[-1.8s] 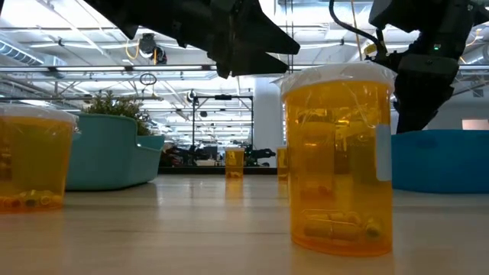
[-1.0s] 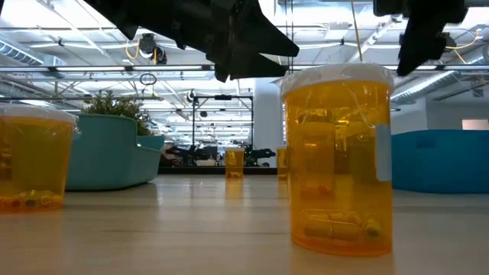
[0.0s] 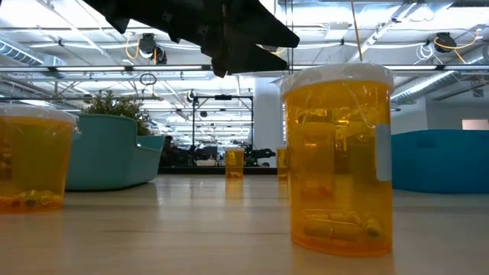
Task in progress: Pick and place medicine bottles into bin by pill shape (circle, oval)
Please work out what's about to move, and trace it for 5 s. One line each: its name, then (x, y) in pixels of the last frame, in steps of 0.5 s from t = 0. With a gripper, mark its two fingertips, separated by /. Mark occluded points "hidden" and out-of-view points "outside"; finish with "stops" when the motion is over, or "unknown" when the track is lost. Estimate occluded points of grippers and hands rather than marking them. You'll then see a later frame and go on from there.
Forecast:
pink pill bottle: hidden hidden hidden hidden hidden hidden hidden (481, 52) (445, 60) (452, 76) hidden
robot's right gripper: outside outside outside outside outside outside outside outside (455, 42)/(447, 52) (458, 59)/(451, 66) (459, 111)/(453, 113)

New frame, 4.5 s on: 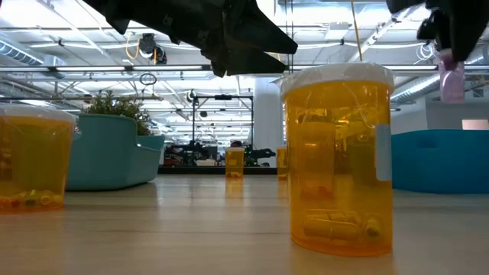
robot's left gripper: (284, 66)/(294, 48) (284, 66)/(294, 48) (284, 66)/(294, 48) (284, 66)/(294, 48) (279, 70)/(289, 54) (260, 90)/(269, 79) (252, 79)/(257, 71) (278, 83)/(283, 76) (289, 126)/(298, 123) (285, 141)/(296, 143) (285, 152)/(296, 155)
robot's right gripper: (458, 59)/(451, 66) (459, 111)/(453, 113) (464, 146)/(459, 147) (461, 148)/(454, 149) (455, 109)/(452, 117) (410, 60)/(406, 71) (378, 46)/(372, 48) stops

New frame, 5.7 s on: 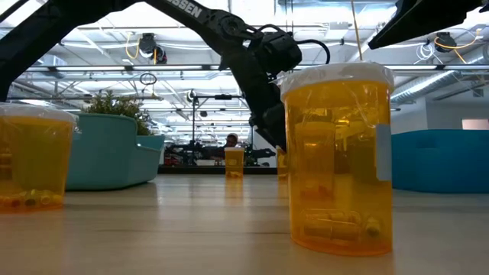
amber pill bottle with white cap: (287, 163) (280, 128) (231, 38) (173, 63) (139, 79) hidden hidden hidden hidden hidden hidden
robot's left gripper: (286, 153)/(292, 155) (278, 120)/(283, 119) (232, 36)/(233, 27) (174, 37)/(174, 28) (129, 98)/(129, 97) (109, 136)/(109, 139) (103, 147)/(104, 152) (107, 146)/(108, 151) (113, 128)/(114, 131) (155, 86)/(163, 83) (179, 75)/(184, 66)
robot's right gripper: (377, 43)/(370, 46) (380, 42)/(372, 45) (381, 37)/(372, 42) (381, 35)/(372, 40) (380, 33)/(371, 38) (380, 30)/(370, 36) stops

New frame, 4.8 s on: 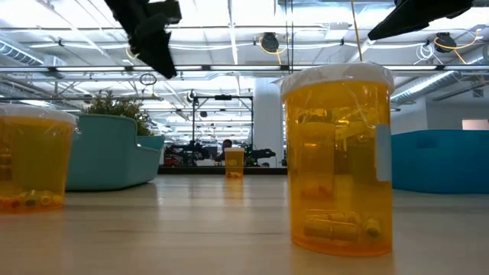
amber pill bottle with white cap: (235, 163) (235, 163) (235, 163) (235, 163) (235, 163) (235, 163) (235, 163) (235, 163) (235, 163) (235, 163) (221, 126)
robot's left gripper: (171, 79)/(176, 77) (174, 68)/(175, 59) (171, 59)/(166, 47) (200, 84)/(205, 75) (227, 102)/(239, 99) (221, 123)/(241, 122) (225, 137)/(246, 138) (227, 147)/(249, 150) (231, 150)/(246, 153) (230, 151)/(241, 154) (223, 138)/(231, 140)
robot's right gripper: (379, 29)/(370, 36) (377, 25)/(369, 33) (352, 12)/(347, 20) (349, 6)/(345, 17) stops

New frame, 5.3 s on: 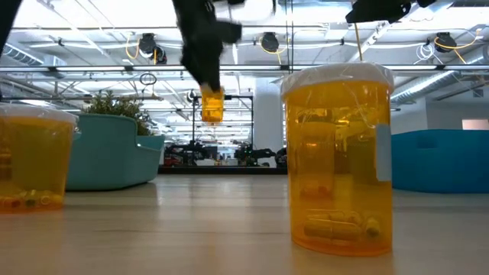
amber pill bottle with white cap: (212, 104) (158, 43) (137, 102) (137, 142) (136, 158) stops
robot's left gripper: (210, 96)/(216, 93) (161, 36)/(161, 29) (137, 94)/(138, 95) (136, 130)/(140, 134) (136, 144)/(142, 149) (142, 135)/(148, 140) (147, 113)/(154, 112) (139, 81)/(135, 70) outside outside outside

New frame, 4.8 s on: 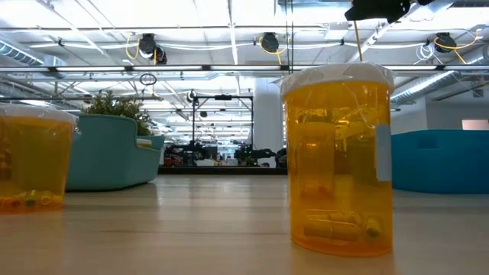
amber pill bottle with white cap: (27, 158) (27, 158) (27, 158) (27, 158) (27, 158) (38, 139) (76, 53) (102, 32) (121, 19) (112, 71) (91, 118)
robot's left gripper: outside outside (84, 77)/outside (80, 121)/outside (78, 135)/outside (63, 131)/outside (102, 48)/(53, 30) (121, 29)/(88, 15) (135, 15)/(111, 1) (123, 65)/(106, 59) (102, 111)/(86, 111)

